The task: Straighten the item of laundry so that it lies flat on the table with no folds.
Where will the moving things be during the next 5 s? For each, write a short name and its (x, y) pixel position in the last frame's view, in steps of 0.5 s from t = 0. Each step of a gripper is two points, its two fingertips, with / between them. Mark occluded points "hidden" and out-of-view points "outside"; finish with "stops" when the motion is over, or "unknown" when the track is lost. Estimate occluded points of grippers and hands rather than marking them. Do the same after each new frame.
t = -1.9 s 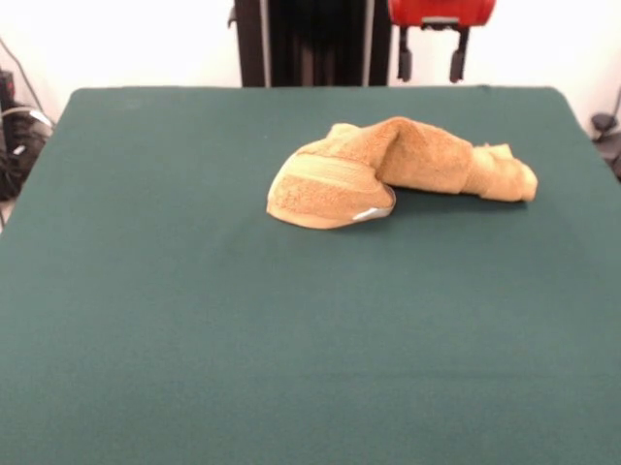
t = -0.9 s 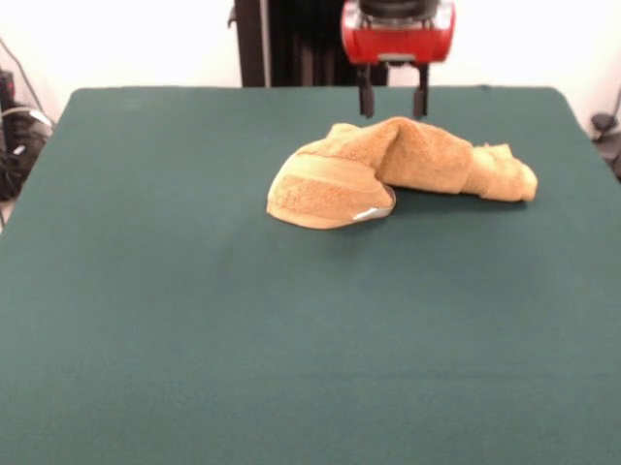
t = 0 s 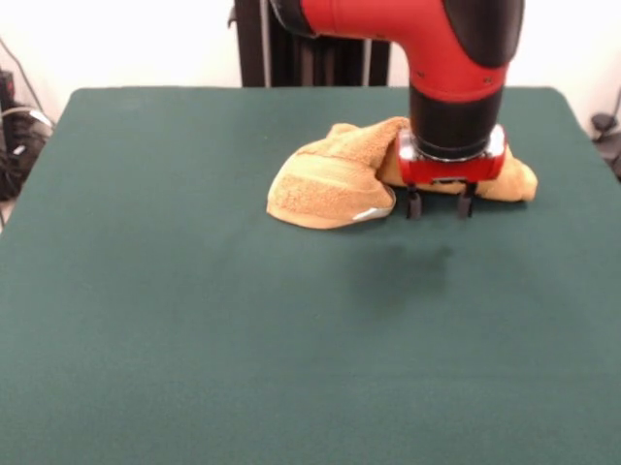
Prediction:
gripper: (458, 215)/(420, 215) (436, 186)/(397, 186) (441, 119)/(397, 121) (409, 92)/(367, 94) (359, 101)/(321, 101) (383, 108)/(346, 108) (417, 124)/(381, 125) (380, 173)/(345, 174) (376, 181)/(343, 183) stops

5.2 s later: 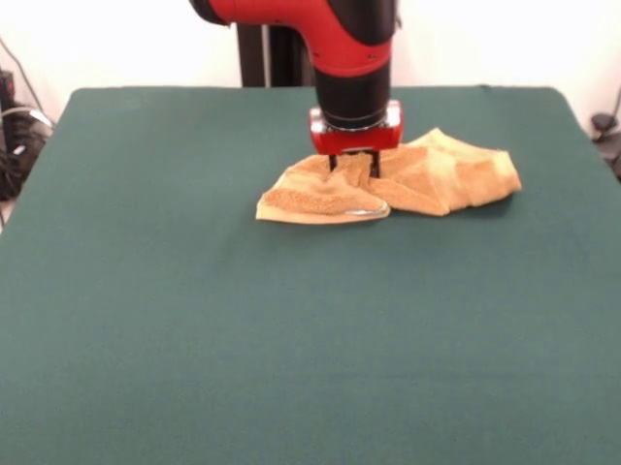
orange towel: (389, 179) (387, 178) (388, 178) (391, 179) (403, 181) (425, 171) (435, 166) (429, 156) (431, 180) (404, 223) (381, 244)
gripper: (373, 183)/(343, 185) (355, 185)/(352, 185) (356, 183)/(354, 184) (365, 179)/(363, 179) (385, 167)/(382, 167) (413, 131)/(410, 131) (425, 90)/(422, 90) (441, 58)/(436, 59) (439, 81)/(435, 82) (376, 132)/(372, 132) (365, 161)/(361, 161)

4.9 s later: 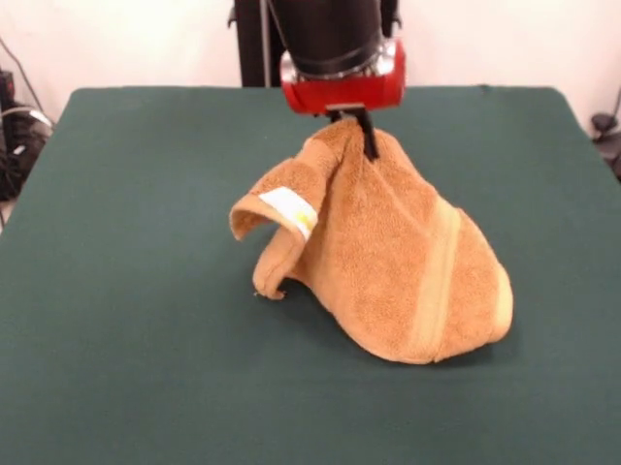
orange towel: (380, 242) (385, 252) (391, 253) (387, 252) (387, 251) (387, 248) (387, 244) (384, 238) stops
gripper: (362, 156)/(359, 156) (382, 177)/(379, 177) (394, 188)/(391, 188) (382, 199)/(380, 199) (382, 198)/(380, 198) (383, 196)/(380, 196) (376, 189)/(373, 189) (368, 184)/(365, 185) (367, 184)/(365, 184) (374, 183)/(359, 184) (381, 179)/(350, 181)

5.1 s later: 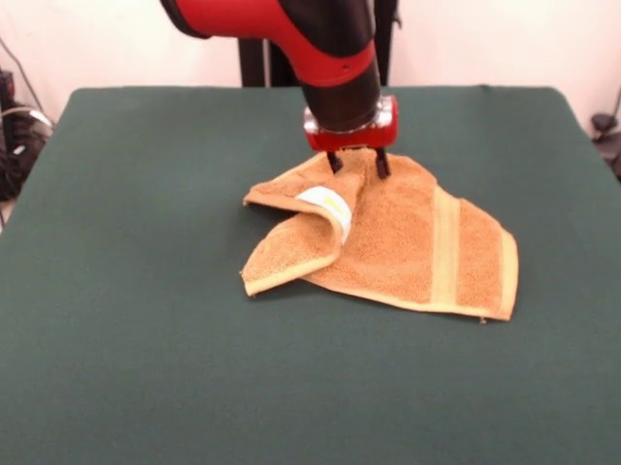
orange towel: (384, 233) (384, 232) (384, 232) (384, 232) (384, 232) (384, 232) (384, 232) (384, 232) (384, 232) (373, 233) (365, 234)
gripper: (380, 175)/(349, 177) (375, 122)/(343, 126) (343, 103)/(314, 109) (371, 134)/(343, 139) (373, 137)/(345, 139) (379, 132)/(350, 134) (382, 108)/(349, 111) (414, 137)/(376, 141) (456, 208)/(418, 212) (445, 233)/(409, 236) (418, 239)/(383, 240)

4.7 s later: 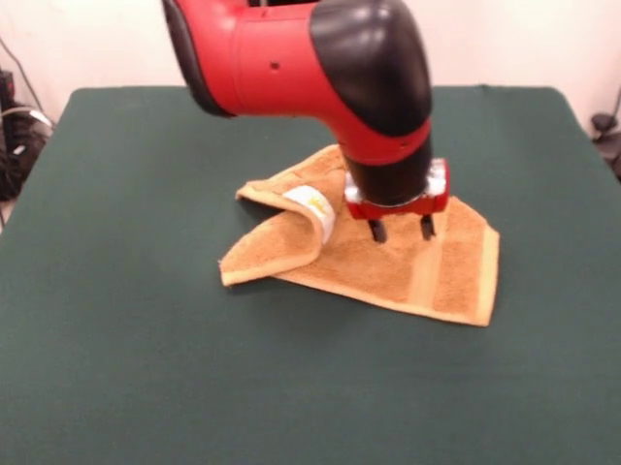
orange towel: (367, 233) (363, 235) (361, 236) (361, 236) (361, 236) (361, 236) (362, 236) (360, 236) (352, 235) (349, 234) (343, 232)
gripper: (424, 234)/(388, 236) (420, 241)/(385, 242) (422, 250)/(386, 247) (423, 256)/(387, 249) (424, 256)/(388, 249) (425, 256)/(389, 249) (426, 256)/(390, 249) (420, 254)/(385, 247) (368, 232)/(336, 225) (330, 196)/(300, 191) (329, 182)/(298, 180)

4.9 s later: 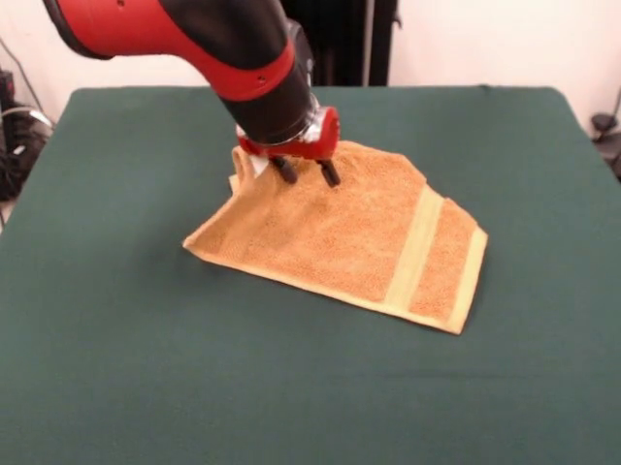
orange towel: (345, 232) (335, 229) (333, 227) (352, 233) (381, 241) (390, 245) (387, 245) (380, 247) stops
gripper: (328, 181)/(297, 178) (321, 182)/(291, 182) (321, 179)/(291, 181) (355, 182)/(323, 185) (407, 189)/(375, 193) (409, 194)/(377, 197) (397, 183)/(366, 193) (365, 161)/(345, 187) (353, 156)/(339, 186) (349, 155)/(338, 185) (336, 155)/(333, 187)

